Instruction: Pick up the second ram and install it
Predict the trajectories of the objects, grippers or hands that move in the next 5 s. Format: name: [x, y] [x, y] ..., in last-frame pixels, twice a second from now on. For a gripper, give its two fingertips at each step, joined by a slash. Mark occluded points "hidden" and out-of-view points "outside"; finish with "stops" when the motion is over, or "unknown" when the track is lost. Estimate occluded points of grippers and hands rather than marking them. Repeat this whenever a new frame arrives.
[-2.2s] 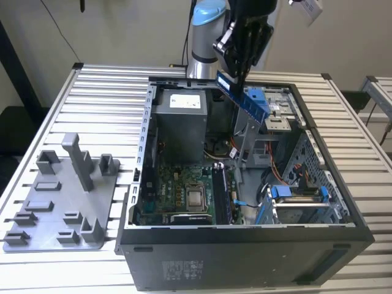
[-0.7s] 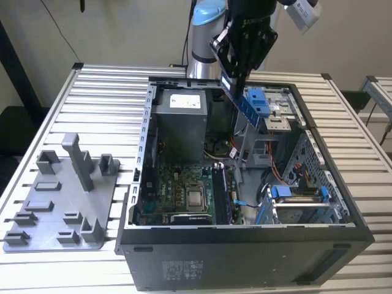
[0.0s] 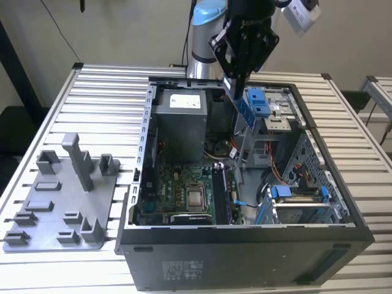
blue RAM stick: [239, 101] [238, 102] [237, 103] [237, 104] [237, 105] [236, 106] [236, 107] [236, 107] [236, 107] [236, 110] [236, 113]
black two-finger gripper: [233, 100]/[237, 99] [233, 101]/[237, 100] [233, 102]/[237, 101] [233, 102]/[236, 102] [233, 103]/[236, 103] [233, 104]/[236, 103] [233, 104]/[236, 104] [233, 104]/[236, 104] [233, 105]/[236, 105] [233, 108]/[236, 108] [233, 111]/[237, 111]

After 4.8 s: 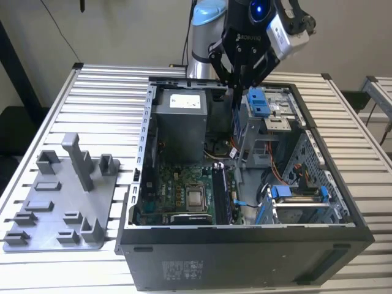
blue RAM stick: [236, 112] [236, 116] [236, 120] [236, 123] [235, 126] [235, 129] [234, 133] [234, 136] [233, 139] [232, 142] [232, 145]
black two-finger gripper: [233, 110]/[236, 110] [233, 113]/[237, 113] [233, 117]/[237, 117] [233, 121]/[237, 121] [232, 124]/[236, 124] [232, 126]/[235, 126] [231, 130]/[235, 130] [230, 133]/[234, 133] [230, 136]/[233, 136] [229, 139]/[233, 139] [228, 142]/[232, 142]

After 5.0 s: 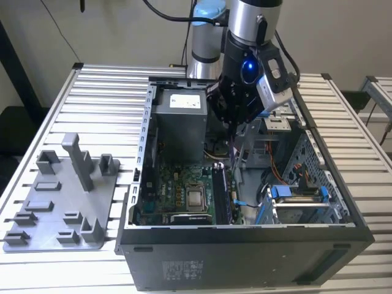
blue RAM stick: [232, 145] [231, 149] [230, 152] [229, 156] [226, 160] [224, 164] [223, 165] [223, 166] [223, 167] [223, 170] [222, 173]
black two-finger gripper: [228, 142]/[232, 142] [228, 145]/[231, 145] [227, 149]/[230, 149] [226, 152]/[229, 152] [223, 156]/[227, 156] [221, 160]/[225, 160] [220, 161]/[224, 161] [220, 162]/[224, 162] [220, 162]/[224, 162] [219, 165]/[223, 165] [219, 168]/[223, 168]

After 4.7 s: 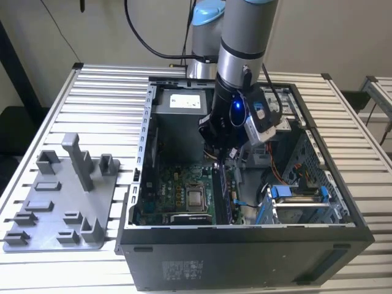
blue RAM stick: [222, 171] [222, 174] [222, 177] [222, 180] [222, 183] [222, 186] [222, 187] [222, 189] [222, 190] stops
black two-finger gripper: [219, 167]/[223, 167] [219, 170]/[223, 170] [219, 173]/[222, 173] [219, 176]/[222, 176] [219, 179]/[222, 179] [219, 181]/[222, 181] [219, 183]/[222, 183] [219, 185]/[222, 185] [219, 186]/[222, 186] stops

